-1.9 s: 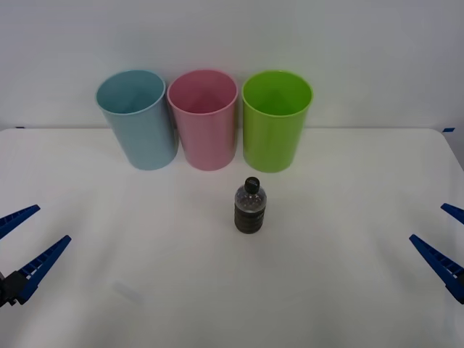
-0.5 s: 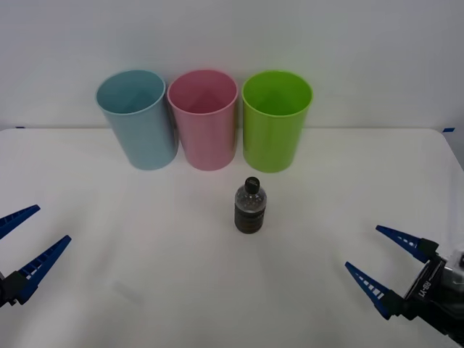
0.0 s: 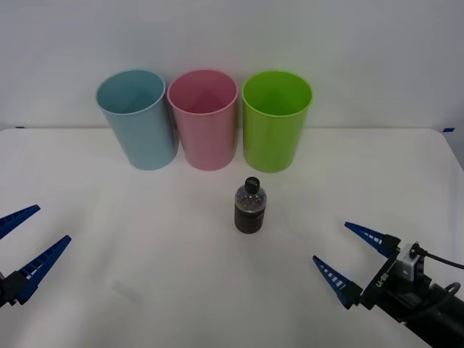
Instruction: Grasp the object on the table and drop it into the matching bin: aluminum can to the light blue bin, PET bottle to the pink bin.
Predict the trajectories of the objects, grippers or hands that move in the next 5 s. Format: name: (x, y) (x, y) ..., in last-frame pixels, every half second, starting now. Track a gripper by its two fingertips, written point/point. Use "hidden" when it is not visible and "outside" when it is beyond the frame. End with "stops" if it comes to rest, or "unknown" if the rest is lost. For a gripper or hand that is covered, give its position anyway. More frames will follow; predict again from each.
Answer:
PET bottle with black cap: (250, 207) (250, 207) (250, 207) (250, 207) (250, 207) (250, 207) (250, 205) (252, 200) (265, 185) (277, 166) (267, 126)
robot's right gripper: (318, 256)/(348, 226) (288, 242)/(320, 214) (266, 235)/(299, 209) (248, 225)/(282, 201) (230, 213)/(262, 191) (223, 207)/(256, 186) (230, 203)/(249, 190) (235, 199)/(245, 193) (249, 190)/(259, 184) (257, 163)/(268, 157) (246, 124)/(257, 119)

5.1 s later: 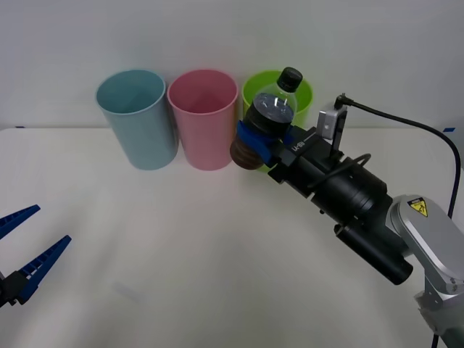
PET bottle with black cap: (265, 120) (231, 74) (216, 54) (206, 51) (205, 77) (204, 104) (204, 123) (204, 129) stops
robot's right gripper: (242, 118)/(252, 113) (207, 72)/(219, 68) (192, 44)/(204, 42) (187, 39)/(200, 37) (186, 40)/(199, 38) (170, 43)/(212, 37) (181, 59)/(224, 49) (215, 98)/(254, 81) (263, 144)/(297, 121) (305, 191)/(335, 163) (338, 229)/(366, 194)

